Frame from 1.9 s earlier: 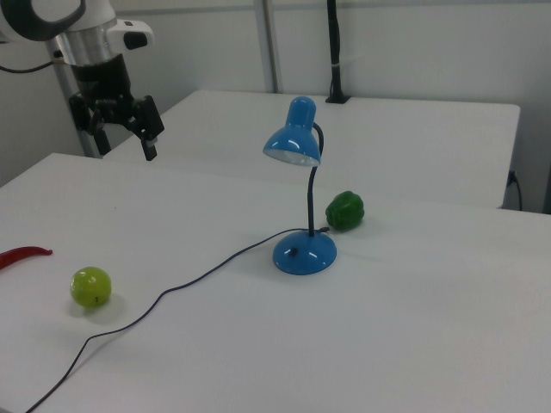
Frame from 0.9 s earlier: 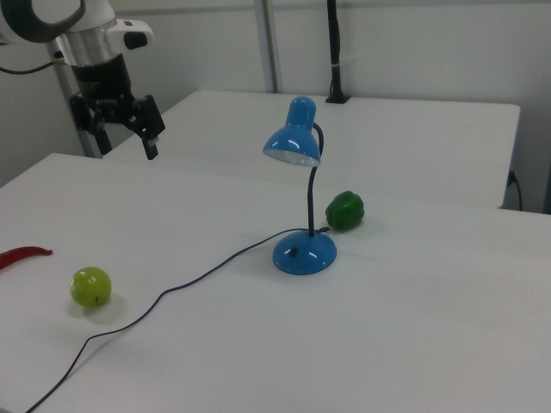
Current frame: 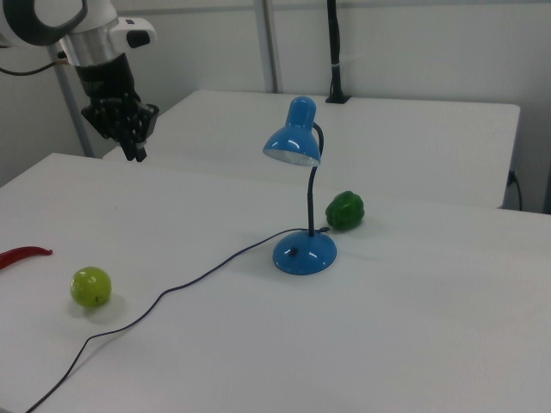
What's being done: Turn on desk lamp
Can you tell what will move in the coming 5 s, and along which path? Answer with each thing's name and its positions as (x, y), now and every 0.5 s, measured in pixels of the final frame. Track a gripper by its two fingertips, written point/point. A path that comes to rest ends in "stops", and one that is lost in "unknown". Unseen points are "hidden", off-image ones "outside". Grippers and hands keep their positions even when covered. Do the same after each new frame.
gripper: (144, 159)/(134, 158) (138, 159)/(138, 159) (161, 172)/(160, 171) (196, 195)/(196, 195) (226, 214)/(226, 214) (252, 228)/(252, 228) (276, 231)/(276, 231) (286, 236)/(285, 236) (293, 241)/(292, 241) (297, 248)/(297, 248) (298, 247)/(298, 247)

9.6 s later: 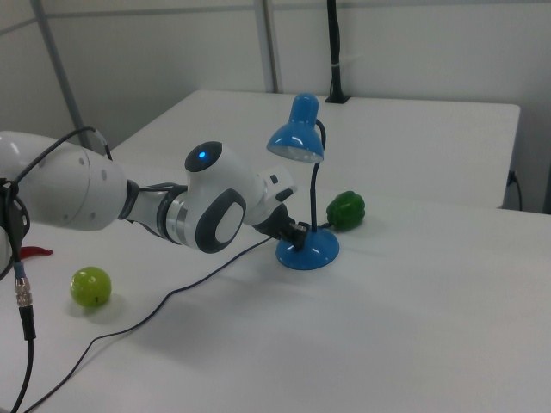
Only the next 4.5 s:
gripper: (301, 245)/(301, 245) (301, 244)/(301, 244) (302, 242)/(302, 242) (303, 242)/(302, 242) (305, 239)/(305, 239) (306, 236)/(306, 236) (301, 231)/(300, 231) (267, 245)/(256, 242) (210, 215)/(173, 204) (162, 173)/(129, 157)

